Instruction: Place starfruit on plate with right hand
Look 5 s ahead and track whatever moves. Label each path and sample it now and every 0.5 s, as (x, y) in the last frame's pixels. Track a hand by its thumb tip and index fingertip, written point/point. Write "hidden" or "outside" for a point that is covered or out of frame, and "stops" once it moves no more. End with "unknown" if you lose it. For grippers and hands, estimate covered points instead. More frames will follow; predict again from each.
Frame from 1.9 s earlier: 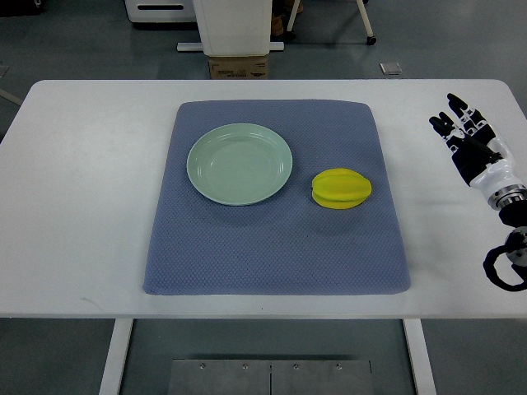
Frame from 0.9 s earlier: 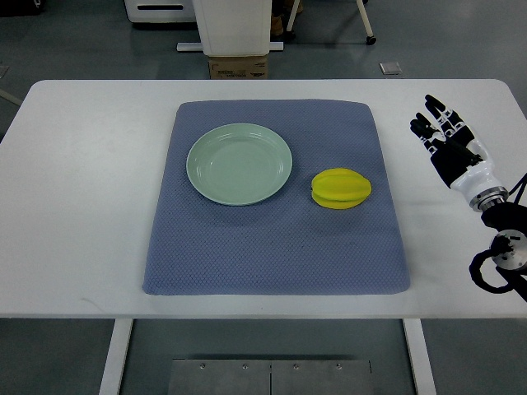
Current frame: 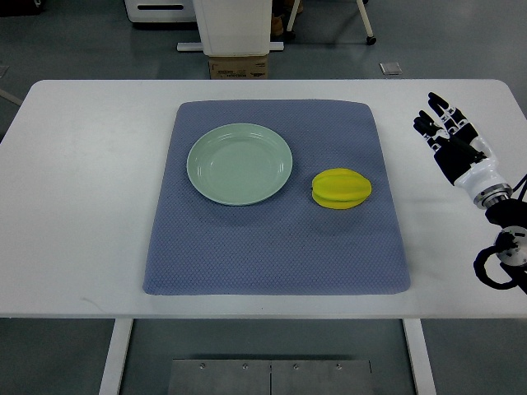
right robot hand: (416, 120)/(430, 94) (417, 115)/(432, 89) (415, 121)/(430, 87) (399, 120)/(410, 73) (361, 142)/(359, 89) (349, 183)/(335, 133) (349, 205)/(329, 160) (339, 205)/(319, 160) (336, 207)/(317, 163) (332, 211)/(313, 168) (330, 210)/(312, 171)

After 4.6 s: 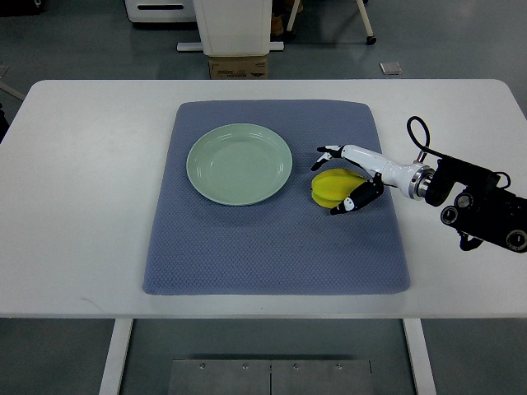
yellow starfruit: (341, 188) (340, 187) (339, 185) (326, 148) (272, 135) (265, 133) (268, 147) (257, 159) (251, 168) (253, 174) (251, 177)
right robot hand: (331, 212)/(312, 170) (329, 209)/(312, 171) (327, 206)/(313, 173) (313, 170)/(299, 135) (262, 157)/(246, 121) (255, 154)/(242, 118) (259, 168)/(245, 133) (248, 180)/(234, 145) (242, 188)/(226, 153) (245, 192)/(226, 154) (238, 194)/(216, 150)

